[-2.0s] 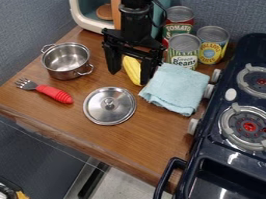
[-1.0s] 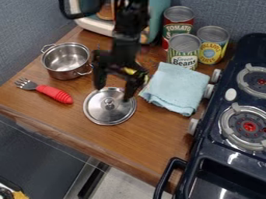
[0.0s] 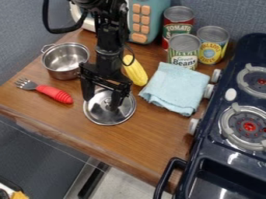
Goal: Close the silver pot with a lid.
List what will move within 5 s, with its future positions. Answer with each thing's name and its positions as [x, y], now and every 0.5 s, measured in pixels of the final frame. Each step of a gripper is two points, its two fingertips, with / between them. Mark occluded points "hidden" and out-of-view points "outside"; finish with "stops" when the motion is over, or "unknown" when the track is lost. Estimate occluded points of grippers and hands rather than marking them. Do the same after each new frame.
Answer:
silver pot lid: [109, 106] [109, 106] [109, 106] [108, 106] [107, 106] [106, 95] [104, 78] [98, 61] [91, 50] [81, 48] [75, 48]
black robot gripper: [88, 100]/[113, 110] [94, 100]/[120, 111] [98, 101]/[121, 110] [100, 101]/[117, 108] [102, 102]/[113, 107] [102, 92]/[110, 95] [98, 74]/[107, 77] [92, 56]/[102, 60] [85, 45]/[95, 49] [76, 44]/[85, 48] [69, 44]/[79, 48]

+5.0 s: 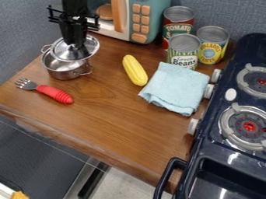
silver pot lid: [75, 48] [71, 52] [66, 53] [59, 54] [62, 55] [65, 56] stops
black robot gripper: [69, 44]/[79, 48] [65, 48]/[75, 51] [61, 49]/[70, 52] [53, 50]/[63, 53] [57, 51]/[66, 54] [60, 52]/[70, 55] [60, 53]/[74, 56] [58, 54]/[77, 57] [55, 46]/[79, 50] [51, 24]/[77, 29] [79, 25]/[102, 34]

